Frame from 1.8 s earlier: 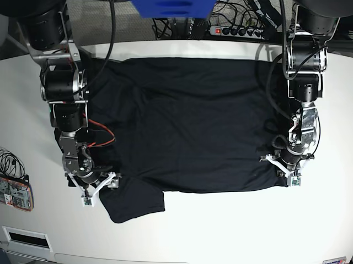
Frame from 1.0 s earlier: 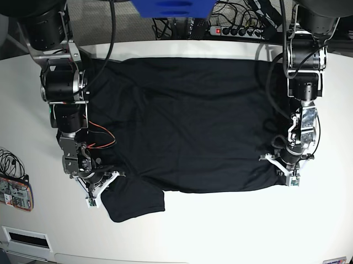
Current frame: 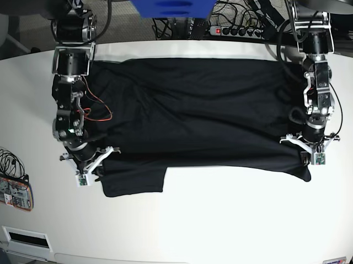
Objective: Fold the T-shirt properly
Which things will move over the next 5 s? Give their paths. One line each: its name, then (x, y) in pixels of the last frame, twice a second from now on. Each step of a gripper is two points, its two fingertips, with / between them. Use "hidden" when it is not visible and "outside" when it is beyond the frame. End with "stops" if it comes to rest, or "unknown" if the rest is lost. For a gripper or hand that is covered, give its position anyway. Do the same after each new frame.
black T-shirt: (180, 117) (180, 108) (181, 99) (179, 96) (178, 94) (177, 92) (176, 95) (176, 100) (176, 104) stops
robot's left gripper: (309, 168)/(308, 169) (308, 156)/(307, 156) (305, 127)/(304, 127) (310, 108)/(309, 108) (310, 101)/(310, 102) (314, 95)/(301, 94) (320, 118)/(307, 118) (300, 111)/(288, 112) (307, 119)/(295, 119) (317, 143)/(304, 144) (328, 145)/(315, 147)
robot's right gripper: (97, 165)/(96, 165) (79, 158)/(78, 158) (77, 129)/(76, 129) (81, 105)/(79, 105) (74, 95)/(73, 96) (74, 95)/(57, 96) (66, 110)/(49, 110) (82, 122)/(65, 122) (85, 116)/(70, 115) (88, 117)/(73, 118) (111, 132)/(93, 137)

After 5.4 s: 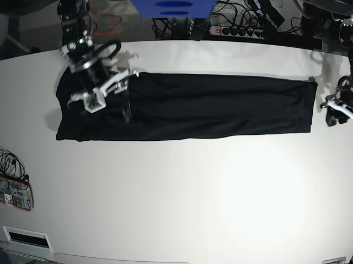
black T-shirt: (178, 107) (178, 107) (178, 107) (178, 107) (196, 106) (203, 105) (193, 104) (186, 104) stops
robot's left gripper: (344, 131)/(334, 134) (329, 126)/(315, 125) (324, 108)/(310, 109) (311, 109)/(305, 110) (338, 117)/(337, 117) (343, 125)/(341, 125) (290, 126)/(289, 126) (254, 117)/(252, 117) (250, 125)/(242, 123) (264, 136)/(252, 133) (294, 138)/(276, 131)
robot's right gripper: (123, 112)/(105, 119) (123, 113)/(104, 120) (123, 113)/(104, 119) (123, 113)/(104, 119) (123, 110)/(105, 117) (123, 110)/(105, 116) (124, 110)/(105, 117) (124, 110)/(105, 117) (123, 109)/(105, 115) (95, 111)/(79, 109) (92, 124)/(76, 122)

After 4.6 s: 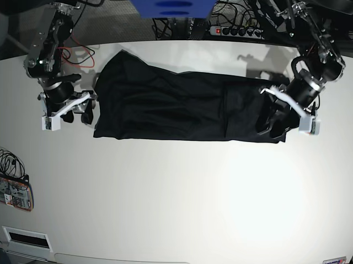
black T-shirt: (186, 104) (186, 104) (186, 104) (186, 104) (186, 104) (180, 107) (155, 120) (156, 117) (170, 119) (181, 115) (189, 115)
robot's left gripper: (272, 141)/(260, 137) (298, 138)/(279, 132) (303, 136)/(283, 130) (304, 136)/(283, 129) (303, 136)/(282, 129) (303, 135)/(283, 129) (303, 135)/(282, 129) (302, 135)/(282, 129) (302, 135)/(282, 129) (303, 136)/(282, 129) (316, 144)/(295, 136)
robot's right gripper: (89, 113)/(74, 111) (93, 121)/(78, 120) (102, 107)/(87, 108) (106, 100)/(92, 100) (132, 99)/(119, 100) (126, 94)/(125, 94) (79, 123)/(78, 123) (90, 131)/(88, 132) (127, 141)/(126, 143) (160, 132)/(159, 133) (189, 133)/(188, 134)

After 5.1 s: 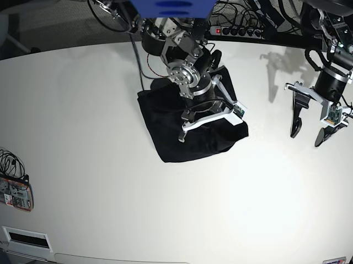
black T-shirt: (190, 116) (197, 114) (203, 111) (212, 113) (213, 116) (200, 109) stops
robot's left gripper: (319, 148)/(298, 140) (328, 148)/(306, 141) (327, 147)/(305, 140) (330, 147)/(308, 140) (333, 147)/(312, 141) (332, 142)/(310, 136) (332, 143)/(310, 136) (332, 143)/(310, 136) (332, 143)/(310, 136) (328, 126)/(307, 122) (253, 108)/(233, 98)
robot's right gripper: (193, 131)/(192, 132) (208, 118)/(207, 120) (221, 104)/(203, 126) (245, 114)/(223, 135) (242, 124)/(220, 144) (227, 112)/(208, 134) (224, 85)/(212, 110) (233, 79)/(220, 104) (248, 95)/(231, 119) (219, 126)/(197, 143) (196, 144)/(181, 152)

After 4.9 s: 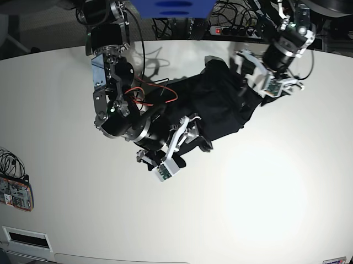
black T-shirt: (200, 108) (200, 108) (200, 108) (200, 108) (200, 108) (207, 106) (214, 105) (219, 105) (216, 108) (213, 111) (215, 111)
robot's left gripper: (263, 109)/(243, 100) (221, 104)/(202, 91) (254, 80)/(235, 69) (272, 90)/(252, 81) (201, 100)/(201, 100) (208, 92)/(208, 92) (226, 97)/(226, 97) (266, 123)/(266, 123) (251, 137)/(251, 136) (216, 159)/(215, 159) (197, 178)/(197, 178)
robot's right gripper: (200, 142)/(177, 154) (188, 148)/(188, 148) (188, 147)/(187, 148) (188, 148)/(187, 148) (185, 150)/(185, 150) (196, 162)/(196, 162) (182, 148)/(182, 148) (182, 122)/(182, 122) (185, 98)/(185, 99) (177, 107)/(176, 107) (138, 137)/(137, 137)

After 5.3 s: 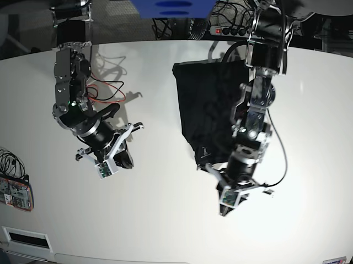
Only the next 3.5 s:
robot's left gripper: (222, 216)/(222, 216) (275, 166)/(275, 166) (285, 104)/(284, 104) (252, 49)/(252, 49) (231, 27)/(231, 27) (234, 4)/(234, 4) (226, 22)/(226, 22) (245, 22)/(245, 22)
robot's right gripper: (124, 157)/(124, 157) (118, 162)/(117, 162) (77, 123)/(76, 123) (46, 68)/(45, 68) (47, 44)/(47, 44) (59, 6)/(58, 6) outside outside

